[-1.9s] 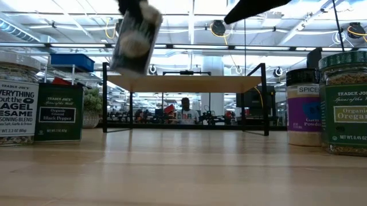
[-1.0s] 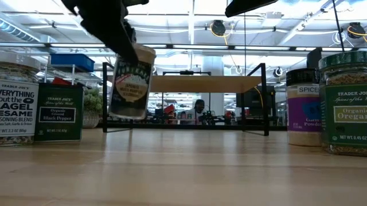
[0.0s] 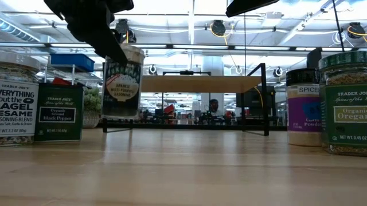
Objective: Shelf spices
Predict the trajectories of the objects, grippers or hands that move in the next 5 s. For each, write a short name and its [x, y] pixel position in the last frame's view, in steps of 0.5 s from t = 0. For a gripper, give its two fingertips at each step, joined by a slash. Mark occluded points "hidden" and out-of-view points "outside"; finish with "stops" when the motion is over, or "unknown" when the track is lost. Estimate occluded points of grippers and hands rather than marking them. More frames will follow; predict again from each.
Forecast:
furikake seasoning jar: [123, 82] [112, 100] [114, 103] [116, 104] [119, 104] stops
robot's left gripper: [131, 71]/[125, 63] [125, 87]/[116, 81] [123, 92]/[114, 84] [126, 82]/[118, 73] [138, 58]/[134, 48] [152, 27]/outside [150, 16]/[157, 0] [154, 11]/[156, 6] outside outside outside
robot's right gripper: [229, 13]/[227, 16] [229, 13]/[227, 16] [230, 15]/[228, 18] [230, 16]/[229, 18] [233, 14]/[231, 17] [243, 5]/[238, 11] outside/[256, 7] outside/[274, 3] [276, 13]/[275, 13] outside outside

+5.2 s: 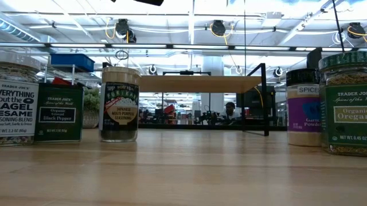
robot's right gripper: outside outside outside outside outside outside/[365, 56] outside/[345, 58] outside/[360, 78] outside/[359, 88] outside/[350, 102] outside/[351, 108]

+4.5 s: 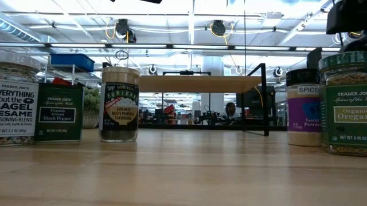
red smoked paprika tin: hidden hidden hidden hidden hidden [352, 74] [347, 62] [326, 32] [305, 19] [284, 11] [264, 3]
purple-label garlic powder bottle: [306, 108] [306, 108] [306, 108] [306, 108] [306, 108] [306, 108] [306, 108] [296, 107] stops
robot's left gripper: outside outside outside outside outside [164, 1]/[164, 1] [178, 5]/outside outside outside [216, 1]/outside [220, 2]/outside
robot's right gripper: outside/[350, 102] outside/[351, 108] outside/[363, 110] outside/[366, 110] outside outside outside/[361, 65] [346, 15]/[329, 33] [315, 5]/[300, 22] outside/[284, 8] outside

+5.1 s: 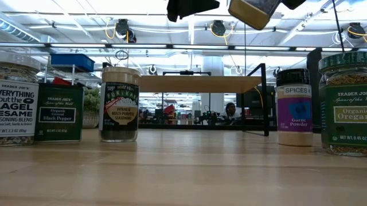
red smoked paprika tin: [260, 1] [251, 6] [244, 13] [241, 10] [239, 12] [240, 15] stops
robot's left gripper: [220, 2]/outside outside [231, 9]/outside [229, 14]/outside [230, 13]/outside [230, 21]/[239, 4] [236, 10]/outside [235, 12]/outside [236, 10]/outside stops
robot's right gripper: outside/[266, 1] outside/[255, 11] [258, 3]/[250, 16] outside/[247, 10] outside/[244, 13] [250, 0]/[242, 15] outside/[241, 14] [250, 0]/[242, 14] [250, 1]/[242, 15] [250, 2]/[242, 16] outside/[237, 13]

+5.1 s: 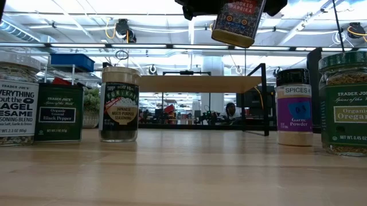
red smoked paprika tin: [239, 15] [233, 2] hidden [164, 0] [157, 11] [150, 23] [148, 40] [145, 55] [141, 62] [142, 64] [141, 67]
robot's left gripper: [237, 8]/outside outside outside outside [159, 21]/[162, 18] [152, 20]/[151, 14] [149, 35]/[148, 31] [145, 49]/[145, 46] [141, 57]/[140, 54] [142, 60]/[141, 57] [139, 64]/[139, 61]
robot's right gripper: outside/[239, 11] outside outside outside outside outside outside stops

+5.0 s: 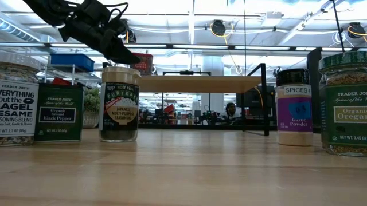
robot's left gripper: [139, 64]/[139, 61] [139, 64]/[139, 61] [138, 63]/[136, 59] [138, 62]/[136, 59] [137, 64]/[135, 59] [133, 60]/[133, 55] [128, 45]/[127, 39] [128, 39]/[128, 30] [135, 34]/[137, 26] [134, 48]/[143, 47] [133, 54]/[141, 55]

